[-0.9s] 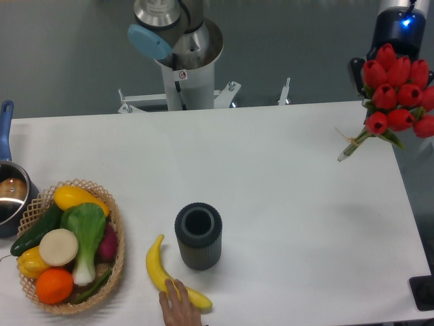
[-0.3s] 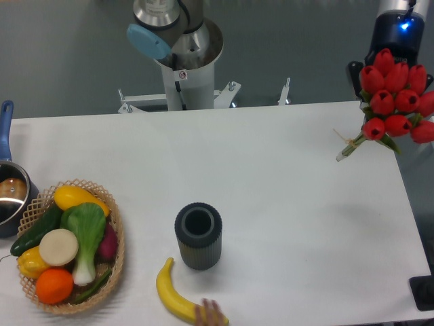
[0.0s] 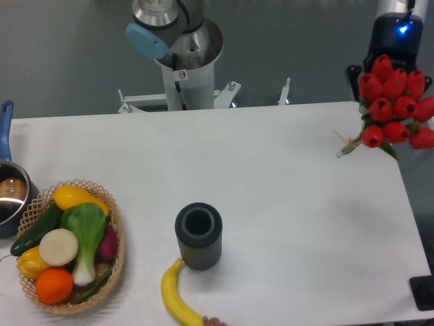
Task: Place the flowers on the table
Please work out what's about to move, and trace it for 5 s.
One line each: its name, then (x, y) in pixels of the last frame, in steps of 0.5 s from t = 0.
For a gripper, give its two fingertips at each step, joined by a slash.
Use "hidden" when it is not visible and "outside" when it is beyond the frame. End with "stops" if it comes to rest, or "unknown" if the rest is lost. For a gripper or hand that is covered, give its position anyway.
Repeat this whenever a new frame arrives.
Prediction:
red tulip bouquet: (391, 109) (379, 129) (364, 161) (341, 210) (328, 239) (320, 247) (311, 256) (306, 261) stops
yellow banana: (182, 306) (178, 321) (180, 325) hidden hidden hidden hidden hidden hidden hidden hidden
gripper: (388, 130)/(367, 126) (375, 143)/(355, 141) (367, 158)/(348, 157) (346, 207)/(330, 204) (335, 235)/(320, 231) (327, 247)/(312, 244) (316, 253)/(301, 249) (324, 253)/(295, 246) (333, 245)/(294, 235) (360, 204)/(317, 193) (351, 134)/(311, 121)

